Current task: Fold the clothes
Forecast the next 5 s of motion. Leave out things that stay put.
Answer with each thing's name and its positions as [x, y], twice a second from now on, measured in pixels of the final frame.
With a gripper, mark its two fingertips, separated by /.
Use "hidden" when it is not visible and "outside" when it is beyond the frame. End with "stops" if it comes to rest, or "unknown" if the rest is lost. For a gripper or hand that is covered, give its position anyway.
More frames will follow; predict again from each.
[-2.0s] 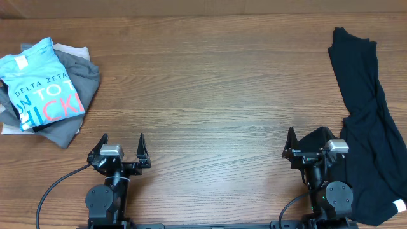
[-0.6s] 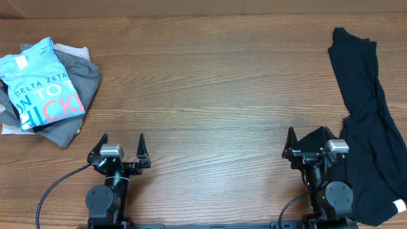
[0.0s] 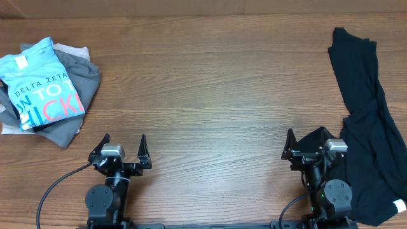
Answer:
black T-shirt: [368, 137] [368, 137] [368, 137] [368, 137] [356, 134] [270, 116] [231, 107] [229, 107] [229, 107] [228, 105] [226, 97]
robot's left gripper: [110, 135]/[143, 135] [108, 142]/[142, 141] [119, 141]/[151, 140] [121, 141]/[152, 139] [121, 137]/[152, 136] [120, 129]/[151, 128] [120, 126]/[151, 124] [133, 117]/[161, 114] [164, 96]/[185, 96] [174, 101]/[186, 100] [176, 63]/[176, 63]
robot's right gripper: [290, 130]/[323, 131] [300, 123]/[333, 132] [281, 134]/[311, 143] [294, 147]/[310, 157] [291, 143]/[291, 144] [222, 91]/[223, 91] [222, 101]/[248, 98] [244, 108]/[273, 111] [273, 111]/[302, 123] stops

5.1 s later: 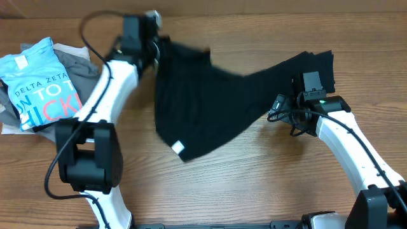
black T-shirt: [226, 95] [202, 83] [202, 83] [203, 84] [203, 84] [194, 96] [184, 107] [185, 107] [201, 97] stops
robot's left gripper: [167, 45]/[168, 45] [133, 40]/[159, 31] [183, 70]/[205, 70] [188, 85]/[194, 85] [190, 93]/[190, 93] [184, 137]/[184, 137] [171, 174]/[171, 174] [173, 169]/[173, 169] stops
robot's right gripper: [276, 111]/[304, 123] [276, 111]/[304, 123] [276, 112]/[304, 124] [276, 112]/[305, 124] [276, 112]/[305, 124] [294, 105]/[319, 119] [283, 92]/[304, 99] [270, 109]/[272, 110] [280, 53]/[284, 53] [290, 70]/[317, 79] [291, 92]/[312, 98]

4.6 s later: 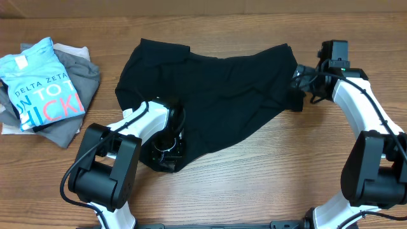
black T-shirt: [201, 99] [201, 99] [201, 99] [201, 99] [201, 99] [201, 99] [201, 99] [201, 99] [205, 99] [226, 90] [233, 95]
robot's left gripper: [173, 169]/[173, 169] [173, 168]/[173, 168] [173, 168]/[173, 168] [173, 168]/[173, 168] [173, 168]/[173, 168] [173, 168]/[173, 168] [173, 168]/[173, 168] [173, 168]/[173, 168] [170, 155]/[170, 155] [139, 92]/[139, 92] [99, 63]/[99, 63]
robot's right gripper: [294, 82]/[322, 91] [288, 95]/[305, 100] [292, 101]/[293, 101] [290, 47]/[297, 49] [295, 87]/[317, 95] [298, 95]/[312, 103] [296, 96]/[310, 103] [300, 97]/[305, 99] [305, 110]/[305, 110] [356, 80]/[356, 80] [391, 63]/[391, 63]

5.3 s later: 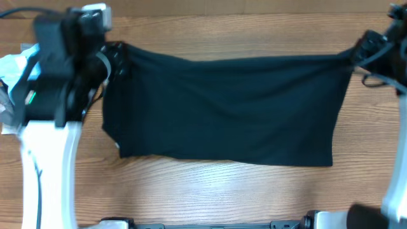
black T-shirt: [226, 108] [225, 55] [196, 19] [228, 58] [231, 82] [226, 88] [222, 93] stops
robot's left gripper: [127, 49]/[127, 49] outside outside [158, 101]/[159, 101] [159, 145]/[159, 145] [144, 163]/[144, 163] [140, 117]/[140, 117] [143, 104]/[144, 104] [122, 99]/[144, 89] [141, 133]/[158, 126] [131, 140]/[149, 133]
robot's right gripper: [357, 48]/[357, 48] outside outside [329, 102]/[329, 102] [325, 144]/[325, 144] [331, 151]/[331, 151] [326, 107]/[326, 107] [313, 95]/[314, 95] [321, 93]/[337, 106] [315, 114]/[331, 128] [314, 115]/[330, 129]

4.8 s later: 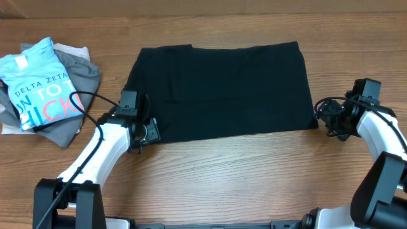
black T-shirt: [219, 94] [219, 94] [211, 99] [211, 99] [211, 104] [221, 117] stops
robot's left gripper: [137, 140]/[154, 133] [127, 141]/[143, 135] [118, 144]/[130, 140] [112, 146]/[129, 140] [114, 153]/[126, 149] [120, 167]/[120, 166] [113, 124]/[141, 115] [143, 53]/[168, 48] [148, 69]/[166, 64] [156, 68]/[161, 67] [158, 70]/[159, 70]
robot's right gripper: [315, 115]/[331, 128] [313, 116]/[329, 130] [313, 120]/[328, 133] [296, 130]/[310, 141] [305, 147]/[305, 148] [316, 163]/[316, 163] [315, 137]/[334, 156] [314, 116]/[335, 133] [313, 117]/[335, 133] [314, 117]/[334, 133] [312, 89]/[330, 99]

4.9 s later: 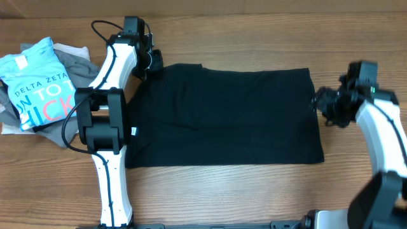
black T-shirt: [224, 117] [224, 117] [224, 117] [223, 118] [222, 121] [222, 132] [222, 138] [223, 141] stops
robot's left gripper: [158, 70]/[159, 70] [158, 71]/[159, 71] [158, 71]/[158, 71] [157, 74]/[157, 74] [150, 70]/[150, 70] [148, 100]/[148, 100] [153, 117]/[153, 117] [147, 138]/[147, 138] [143, 134]/[154, 133] [142, 105]/[161, 102] [164, 120]/[181, 116]
robot's right gripper: [311, 103]/[329, 114] [302, 63]/[317, 70] [306, 73]/[307, 73] [319, 80]/[319, 80] [325, 89]/[325, 89] [328, 115]/[328, 115] [334, 131]/[334, 131] [329, 152]/[329, 152] [320, 145]/[328, 148] [334, 121]/[345, 134] [332, 120]/[344, 133]

